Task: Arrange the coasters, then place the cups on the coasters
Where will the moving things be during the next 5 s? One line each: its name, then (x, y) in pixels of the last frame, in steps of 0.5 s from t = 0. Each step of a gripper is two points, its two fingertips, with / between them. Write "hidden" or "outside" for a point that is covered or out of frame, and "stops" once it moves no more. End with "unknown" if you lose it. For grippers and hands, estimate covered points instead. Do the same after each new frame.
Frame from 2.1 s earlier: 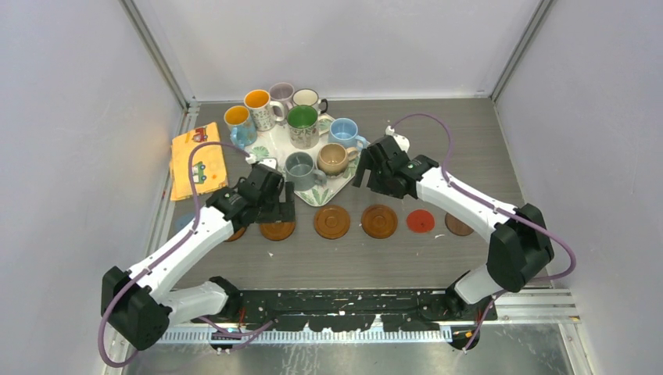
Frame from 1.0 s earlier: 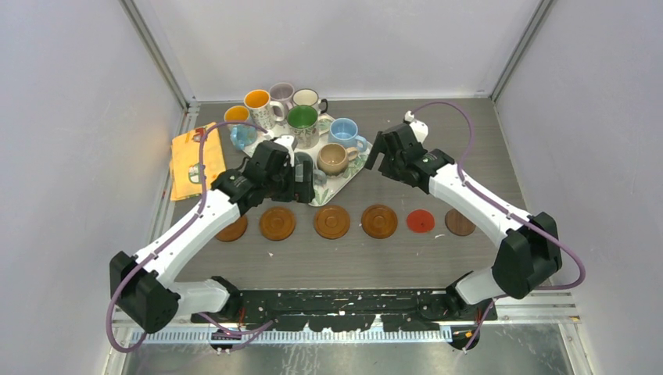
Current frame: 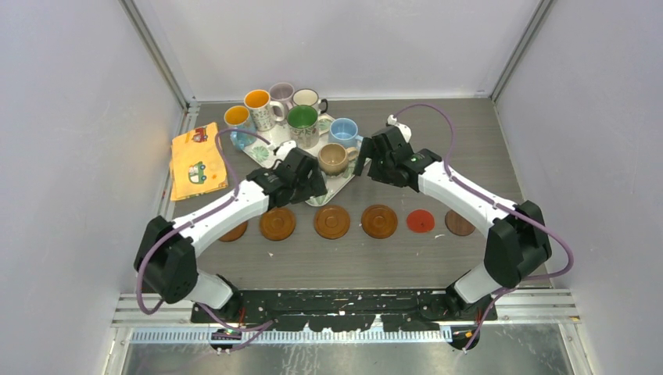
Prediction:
robot's left gripper: (291, 198)/(321, 188) (300, 187)/(327, 174) (298, 184)/(324, 171) (274, 182)/(297, 173) (284, 182)/(301, 179) (287, 182)/(298, 180) (287, 177)/(296, 176) (288, 177)/(293, 176) (286, 177)/(291, 177) (282, 176)/(287, 175) (250, 189)/(256, 187)

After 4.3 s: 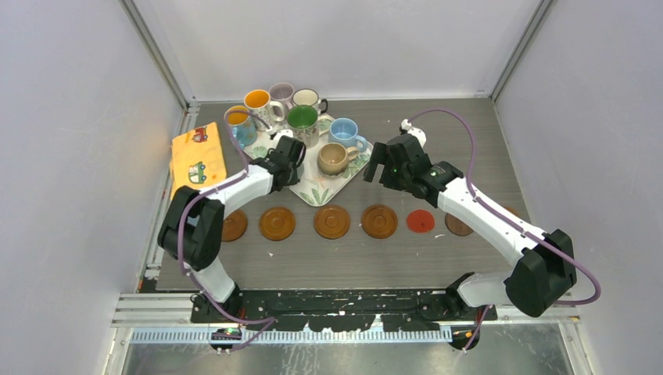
robot's left gripper: (284, 177)/(289, 177) (267, 180)/(272, 179) (212, 211)/(217, 207) (184, 228)/(188, 223) (188, 233)/(191, 229) (191, 232)/(194, 227) (191, 231)/(195, 227) (189, 233)/(194, 226) (184, 241)/(196, 224) (177, 245)/(194, 218) (178, 235)/(200, 209)
robot's right gripper: (366, 174)/(395, 182) (365, 176)/(395, 183) (362, 178)/(390, 185) (358, 182)/(386, 187) stops

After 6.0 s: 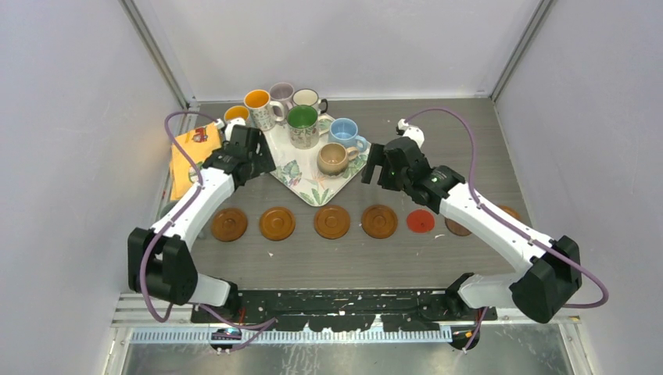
blue mug with orange interior: (239, 126) (239, 126) (239, 126) hidden hidden hidden hidden (254, 142) hidden hidden hidden
robot's left gripper: (236, 175)/(266, 165) (225, 148)/(250, 137) (236, 139)/(249, 135) (246, 140)/(256, 138) (248, 141)/(253, 139) (248, 144)/(253, 142) (254, 150)/(260, 148) (259, 156)/(264, 155) (259, 161)/(264, 160) (235, 194)/(241, 192) (221, 222)/(227, 219)

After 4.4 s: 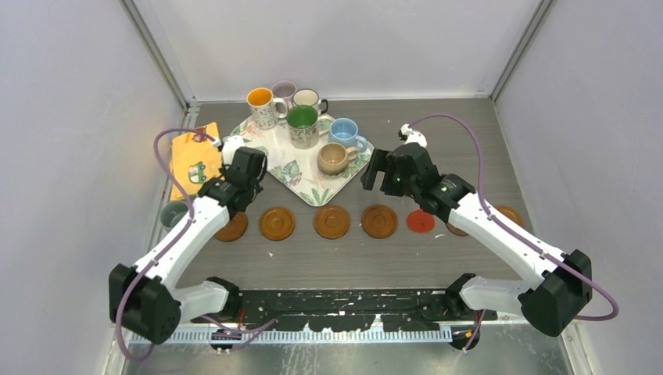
robot's left gripper: (242, 185)/(248, 183) (223, 217)/(228, 214) (222, 231)/(228, 227) (225, 231)/(230, 228) (225, 231)/(230, 228) (225, 233)/(231, 229) (220, 230)/(231, 221) (207, 229)/(234, 208) (217, 206)/(247, 188) (258, 181)/(288, 170) (276, 184)/(306, 177)
robot's right gripper: (362, 179)/(392, 183) (361, 182)/(390, 186) (361, 182)/(390, 186) (361, 182)/(390, 186) (361, 183)/(389, 187) (361, 183)/(389, 187) (361, 183)/(389, 187) (361, 183)/(389, 187) (362, 182)/(391, 186) (362, 173)/(390, 180) (347, 145)/(371, 156)

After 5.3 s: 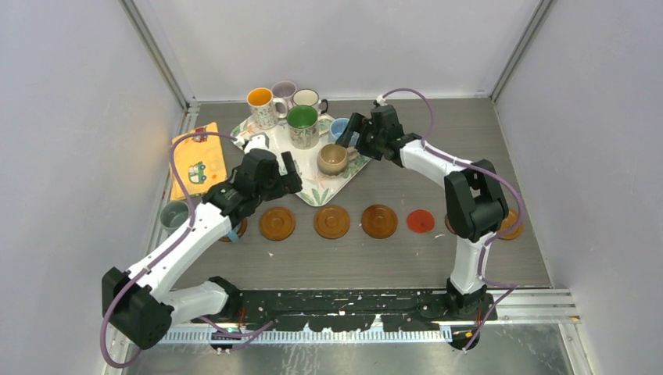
tan round mug: (334, 160) (325, 164) (313, 172) (306, 176) (302, 179) (302, 180) hidden hidden hidden hidden (278, 194)
robot's left gripper: (270, 188)/(300, 180) (268, 193)/(297, 186) (267, 195)/(296, 187) (265, 200)/(294, 192) (261, 201)/(290, 192) (260, 204)/(289, 194) (279, 206)/(308, 199) (294, 191)/(313, 190) (303, 192)/(308, 192) (299, 193)/(305, 193) (286, 197)/(292, 197)
robot's right gripper: (337, 143)/(360, 151) (333, 140)/(356, 146) (315, 156)/(339, 160) (307, 173)/(332, 177) (293, 187)/(318, 189) (285, 180)/(311, 183) (315, 166)/(343, 172) (354, 164)/(384, 172) (357, 168)/(387, 175) stops

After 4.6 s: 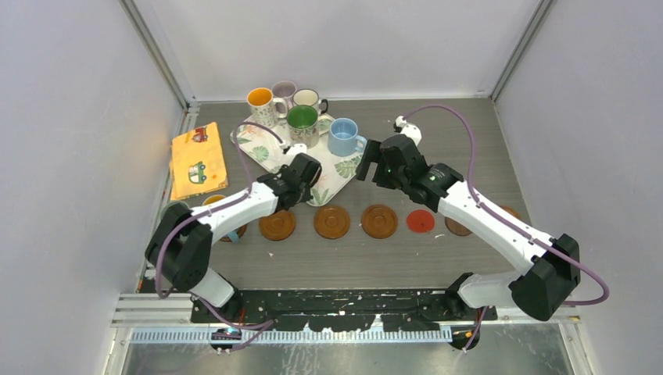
tan round mug: hidden (278, 194) hidden hidden hidden hidden hidden (272, 227) stops
robot's left gripper: (298, 191)/(303, 191) (278, 207)/(284, 207) (266, 236)/(271, 236) (272, 234)/(278, 234) (272, 235)/(278, 235) (269, 238)/(274, 237) (266, 238)/(273, 237) (259, 236)/(280, 233) (255, 231)/(282, 227) (256, 217)/(288, 213) (264, 209)/(297, 207)
robot's right gripper: (358, 170)/(388, 177) (354, 173)/(384, 180) (352, 175)/(382, 181) (352, 175)/(381, 181) (352, 175)/(381, 182) (351, 176)/(381, 182) (351, 175)/(381, 182) (351, 175)/(381, 182) (351, 177)/(380, 183) (347, 164)/(377, 171) (350, 131)/(377, 143)

